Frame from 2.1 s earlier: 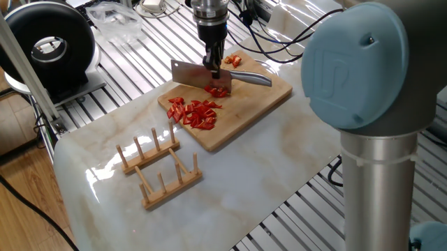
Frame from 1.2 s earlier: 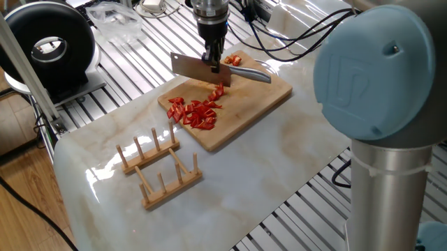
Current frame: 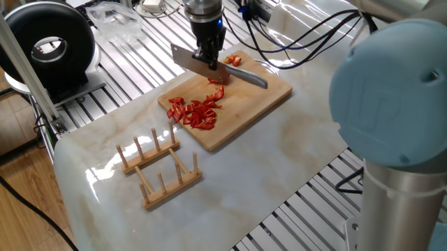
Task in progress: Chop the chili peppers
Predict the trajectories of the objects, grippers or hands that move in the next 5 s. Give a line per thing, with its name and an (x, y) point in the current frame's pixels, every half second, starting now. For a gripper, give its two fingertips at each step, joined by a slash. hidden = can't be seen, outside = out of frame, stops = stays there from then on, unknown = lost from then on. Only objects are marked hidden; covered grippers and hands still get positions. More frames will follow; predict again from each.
steel cleaver: (210, 67) (211, 70) (212, 72) (213, 74) (215, 77) (217, 80) stops
gripper: (214, 69)/(214, 69) (213, 72)/(214, 72) (211, 73)/(212, 73) (212, 73)/(212, 73) (213, 77)/(213, 77) (215, 81)/(216, 81) stops

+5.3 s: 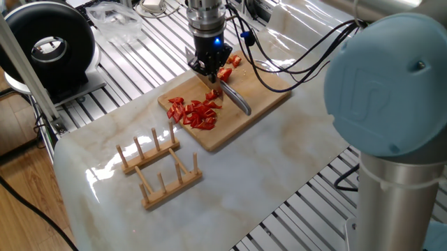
steel cleaver: (215, 81) (213, 79) (214, 76) (214, 74) (214, 72) (215, 69) (212, 70) (208, 73) (205, 75) (200, 76) (196, 77)
red chili slice: (212, 94) (212, 93) (212, 93) (212, 93) (212, 93) (212, 93) (212, 93) (212, 93) (209, 95) (204, 97) (199, 100)
gripper: (213, 82)/(213, 81) (213, 80)/(213, 80) (214, 77)/(214, 77) (218, 74)/(218, 74) (217, 73)/(217, 73) (220, 70)/(220, 70) (217, 70)/(217, 70) (212, 74)/(213, 74) (208, 78)/(208, 78) (203, 79)/(203, 78) (198, 79)/(198, 79)

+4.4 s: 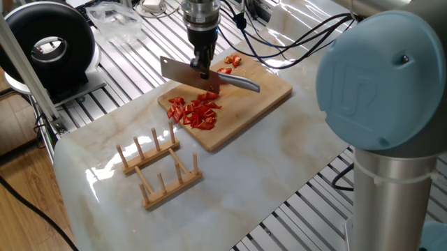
steel cleaver: (201, 76) (197, 77) (197, 73) (206, 67) (214, 62) (218, 62) (220, 65) (221, 67) (222, 69) stops
gripper: (204, 79)/(204, 78) (199, 80)/(199, 79) (198, 77)/(199, 76) (203, 71)/(203, 70) (212, 61)/(213, 61) (215, 61)/(216, 61) (217, 65)/(217, 65) (220, 68)/(221, 67) (221, 70)/(221, 70) stops

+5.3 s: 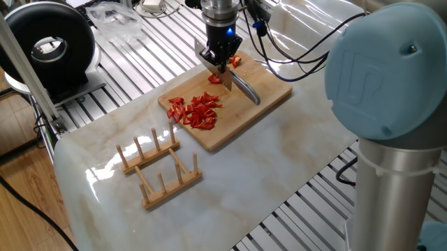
steel cleaver: (222, 71) (221, 71) (220, 71) (219, 70) (219, 70) (219, 69) (221, 70) (222, 73) (216, 74) (211, 73) (215, 68)
red chili slice: (215, 79) (215, 80) (214, 80) (214, 80) (214, 81) (214, 81) (215, 82) (215, 87) (207, 93) stops
gripper: (220, 72)/(220, 72) (219, 72)/(219, 72) (219, 73)/(220, 72) (218, 73)/(218, 73) (219, 75)/(219, 75) (222, 76)/(222, 76) (222, 77)/(223, 77) (222, 79)/(222, 78) (217, 77)/(217, 77) (212, 76)/(212, 76) (213, 72)/(213, 71)

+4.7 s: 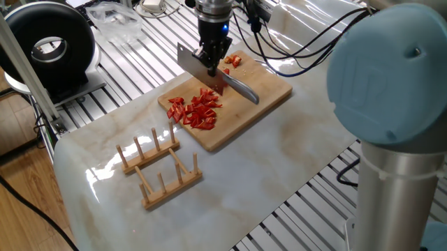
steel cleaver: (210, 73) (218, 65) (224, 58) (221, 55) (222, 55) (222, 56) (223, 57) (223, 58) (222, 61) (222, 61) (219, 64)
gripper: (211, 75)/(211, 75) (215, 69)/(215, 69) (226, 61)/(226, 61) (224, 58)/(224, 57) (226, 56)/(226, 56) (227, 58)/(227, 58) (228, 60)/(228, 59) (227, 59)/(227, 59) (225, 63)/(225, 63) (225, 63)/(225, 62) (221, 66)/(221, 65)

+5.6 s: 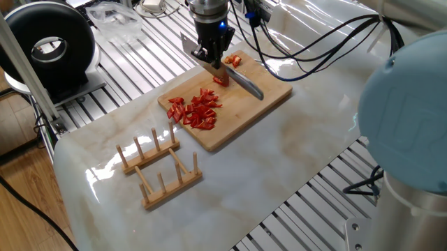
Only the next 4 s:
steel cleaver: (216, 67) (217, 61) (224, 57) (230, 60) (231, 62) stops
gripper: (216, 68)/(217, 67) (217, 61)/(218, 60) (225, 59)/(225, 58) (231, 63)/(231, 63) stops

